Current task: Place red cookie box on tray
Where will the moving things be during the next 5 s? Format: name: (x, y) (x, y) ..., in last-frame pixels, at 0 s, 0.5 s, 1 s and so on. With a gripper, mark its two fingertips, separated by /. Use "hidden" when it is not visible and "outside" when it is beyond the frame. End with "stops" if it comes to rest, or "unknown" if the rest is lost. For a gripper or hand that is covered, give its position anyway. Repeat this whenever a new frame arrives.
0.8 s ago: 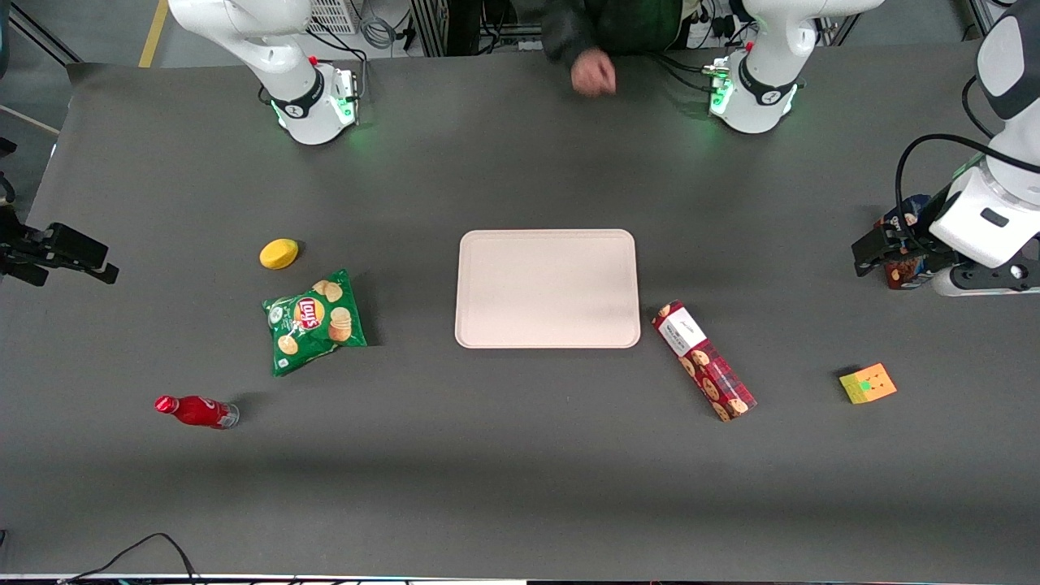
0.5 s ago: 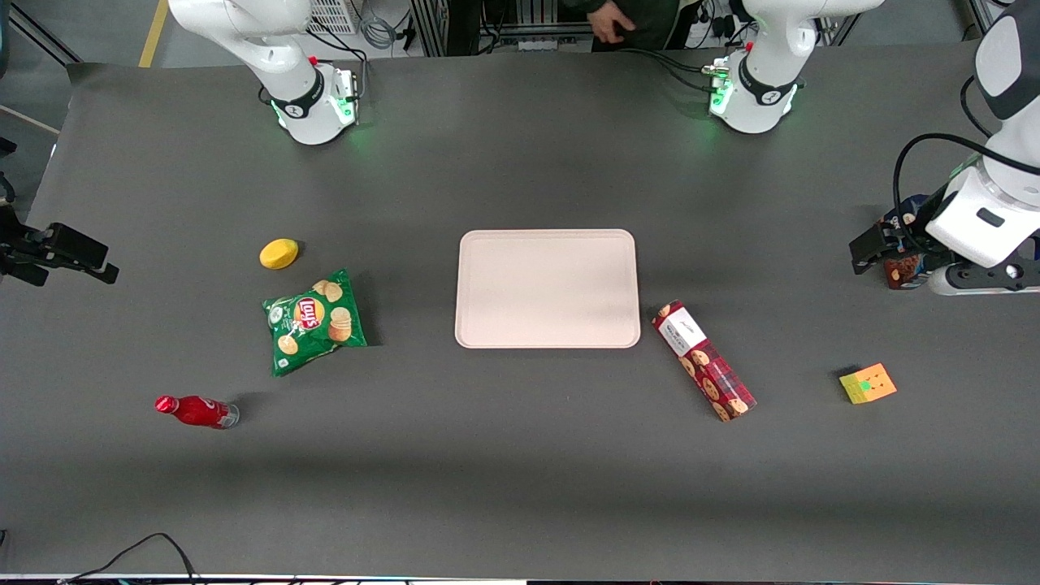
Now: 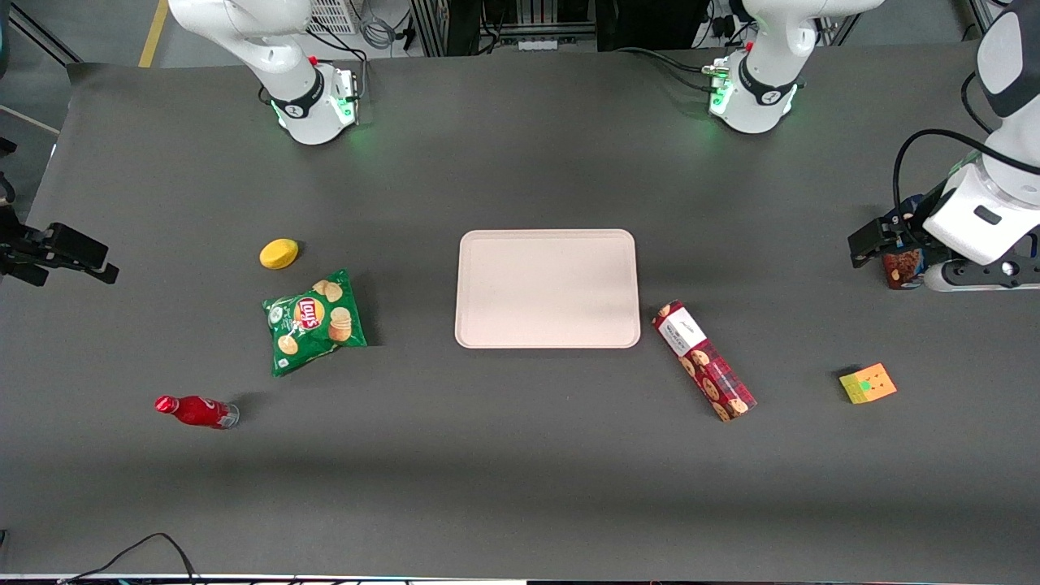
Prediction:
gripper: (856, 262)/(922, 259) (852, 260)/(919, 257) (850, 257)/(916, 254) (795, 271)/(850, 248) (754, 318)/(794, 286) (723, 358)/(757, 326) (703, 367)/(735, 338) (689, 370)/(722, 342) (684, 374)/(715, 348) (689, 369)/(706, 355) (697, 370)/(706, 362)

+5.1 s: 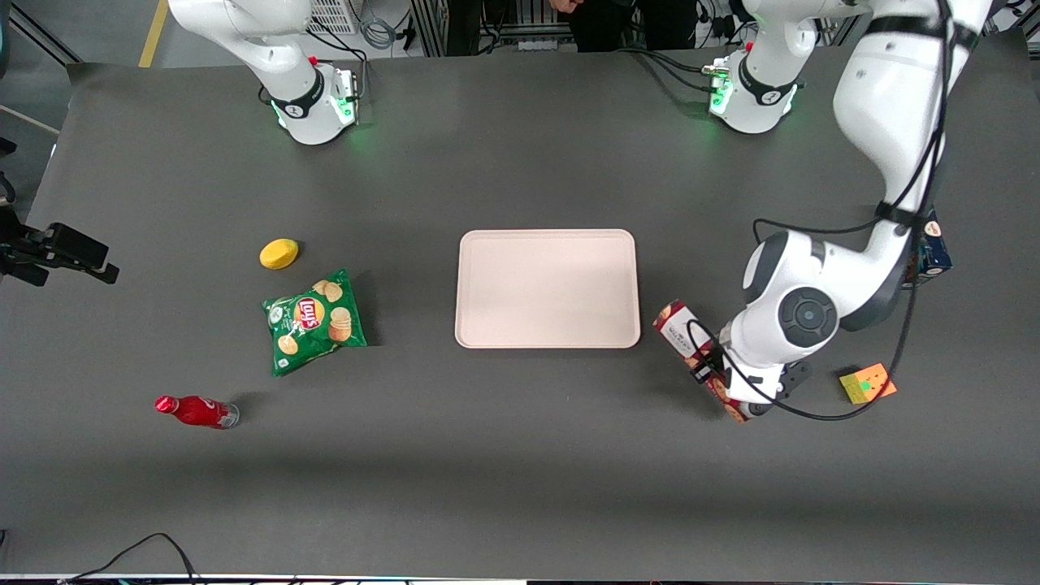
red cookie box: (705, 361) (728, 320) (708, 298) (626, 277) (609, 276) stops
gripper: (701, 367)/(711, 359) (728, 327)/(740, 318) (711, 307)/(726, 304) (618, 271)/(633, 272) (592, 276)/(604, 277) (602, 282)/(614, 281) (599, 281)/(610, 280) (590, 283)/(619, 281) (587, 284)/(628, 282) (596, 282)/(645, 280) (748, 234)/(821, 232)

